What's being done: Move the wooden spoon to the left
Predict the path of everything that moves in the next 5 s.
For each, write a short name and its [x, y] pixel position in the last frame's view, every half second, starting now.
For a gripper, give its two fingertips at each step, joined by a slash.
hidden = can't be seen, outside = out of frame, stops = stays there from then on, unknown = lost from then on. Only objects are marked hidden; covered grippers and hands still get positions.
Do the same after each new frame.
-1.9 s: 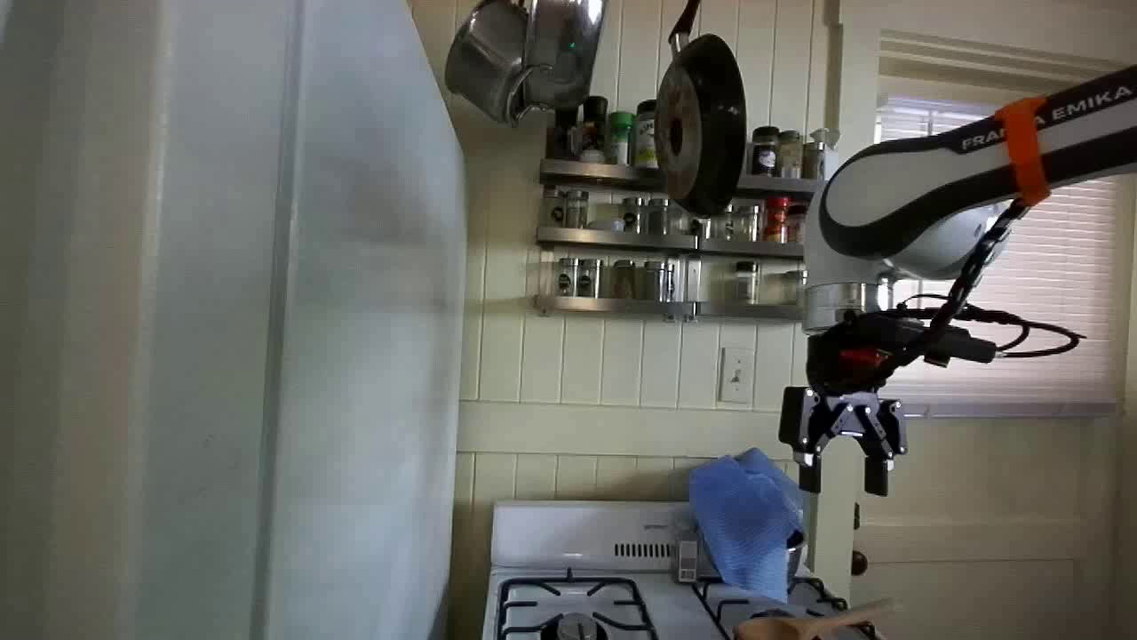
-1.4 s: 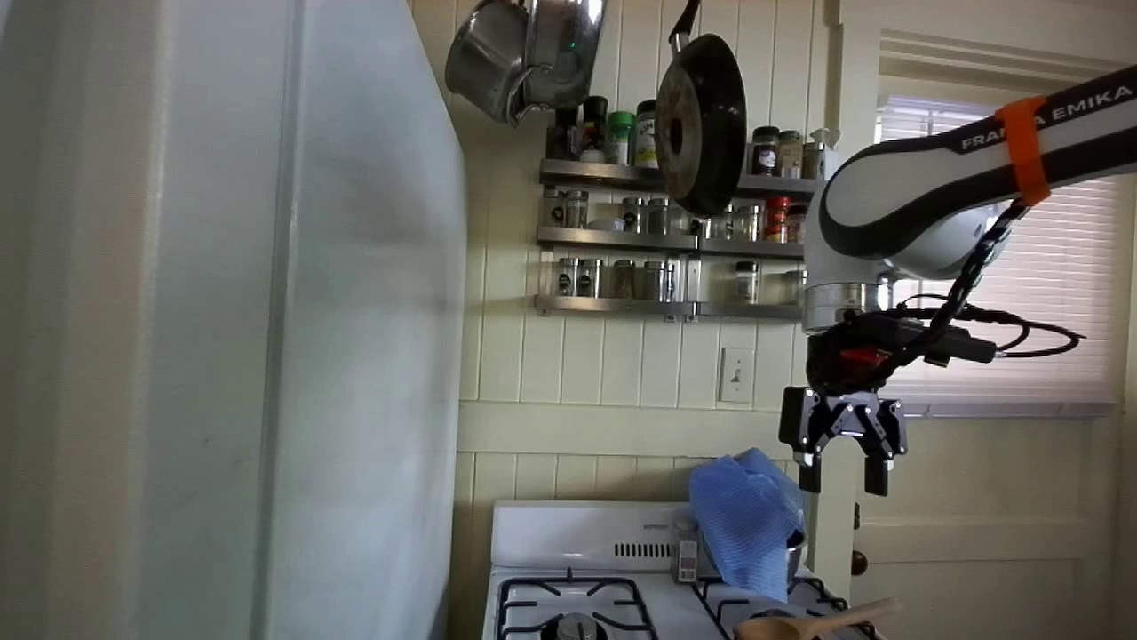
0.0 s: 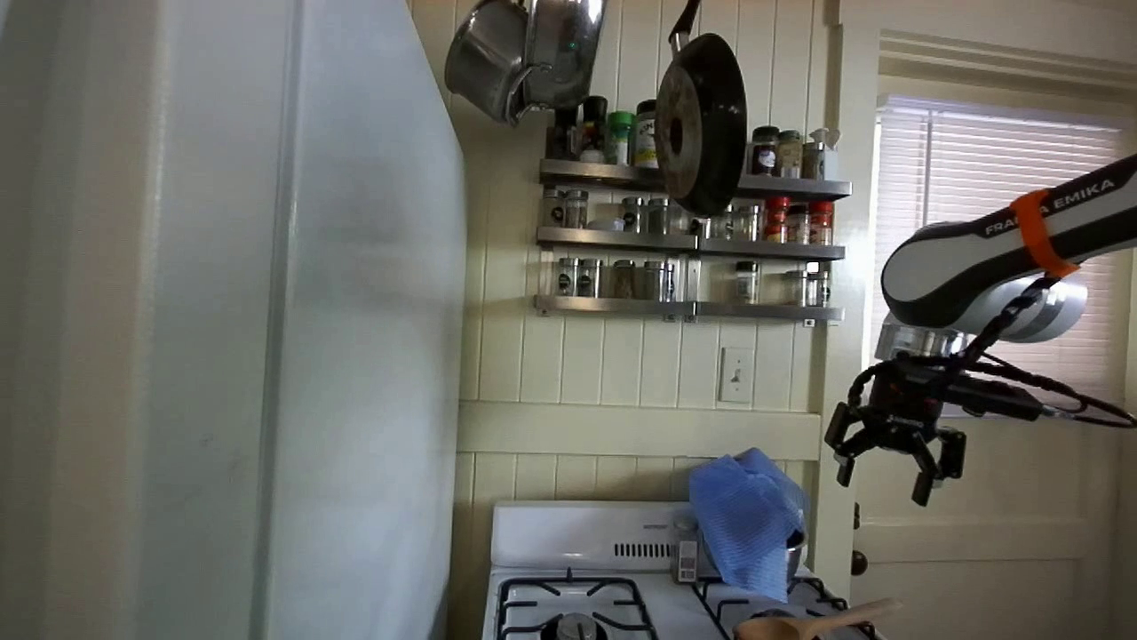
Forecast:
gripper: [917, 504]/[847, 487] [931, 540]/[855, 511] [935, 548]/[860, 516] [941, 597]/[871, 562] [915, 604]/[852, 572] [911, 610]/[849, 579] [908, 620]/[850, 589] [914, 631]/[870, 609] [904, 627]/[887, 618] [891, 622]/[872, 613] [871, 609]/[852, 600]

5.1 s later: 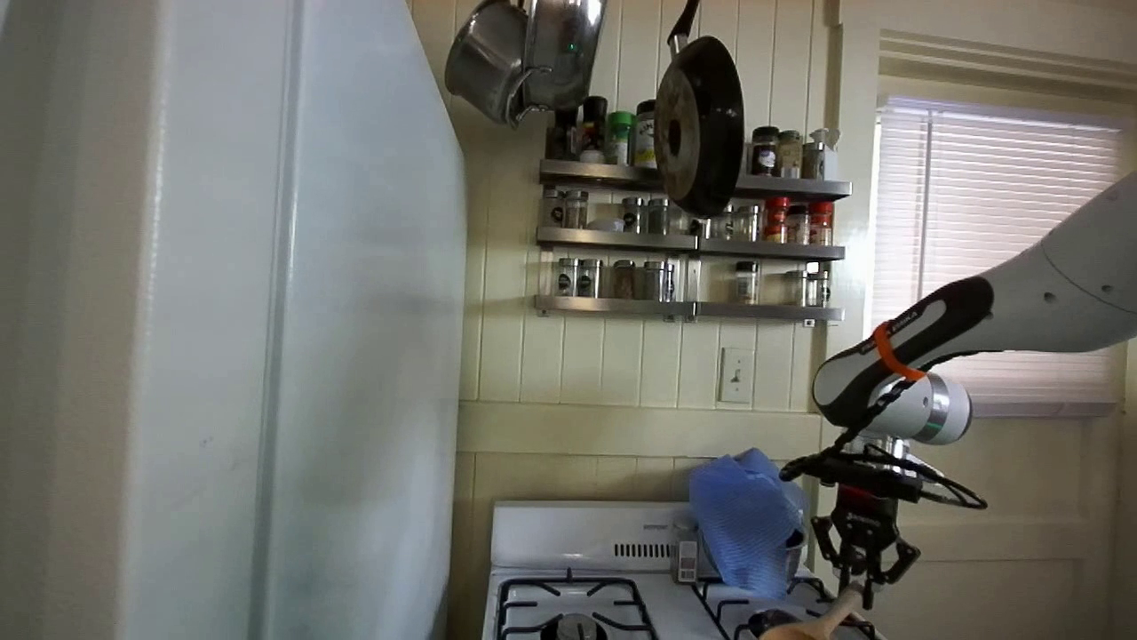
wooden spoon: [808, 628] [774, 623] [740, 618] [727, 620] [718, 617] [697, 608] [686, 612] [683, 610] [658, 610] [604, 611] [569, 619]
gripper: [867, 609]/[847, 600] [834, 603]/[814, 597] [777, 571]/[757, 569] [751, 574]/[731, 574] [741, 567]/[722, 567] [698, 546]/[681, 547] [665, 552]/[648, 555] [663, 550]/[647, 553] [650, 547]/[634, 550] [601, 552]/[585, 554] [576, 573]/[560, 575]

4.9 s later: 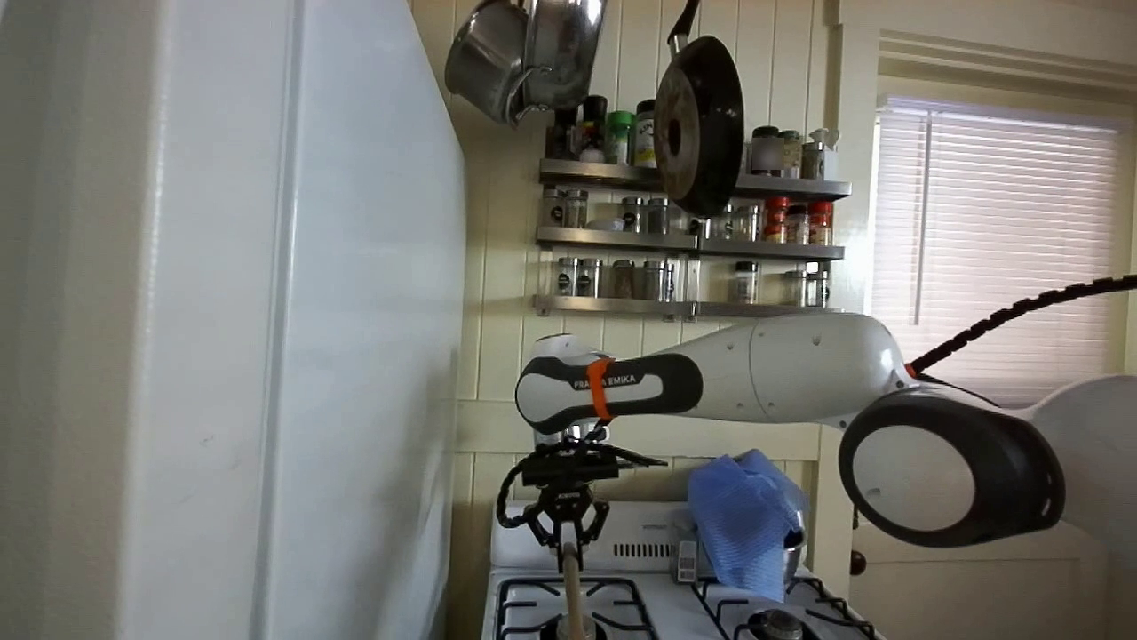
wooden spoon: [574, 615] [557, 627] [545, 630] stops
gripper: [581, 567]/[565, 569] [561, 585]/[544, 587] [552, 598]/[536, 599] [554, 602]/[535, 602] [567, 596]/[523, 597] [574, 553]/[517, 557] [592, 497]/[539, 493] [616, 477]/[565, 472] [658, 498]/[605, 498] [621, 564]/[565, 559] [604, 587]/[551, 559]

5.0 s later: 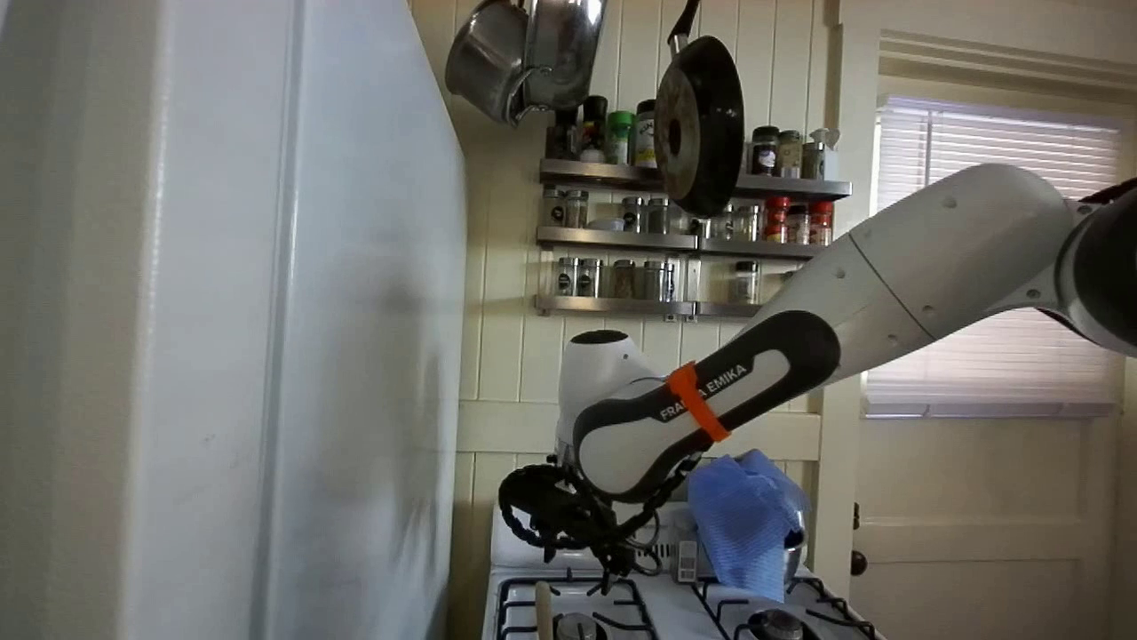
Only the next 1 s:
gripper: [604, 587]/[551, 559] [616, 591]/[562, 563] [708, 608]/[638, 591]

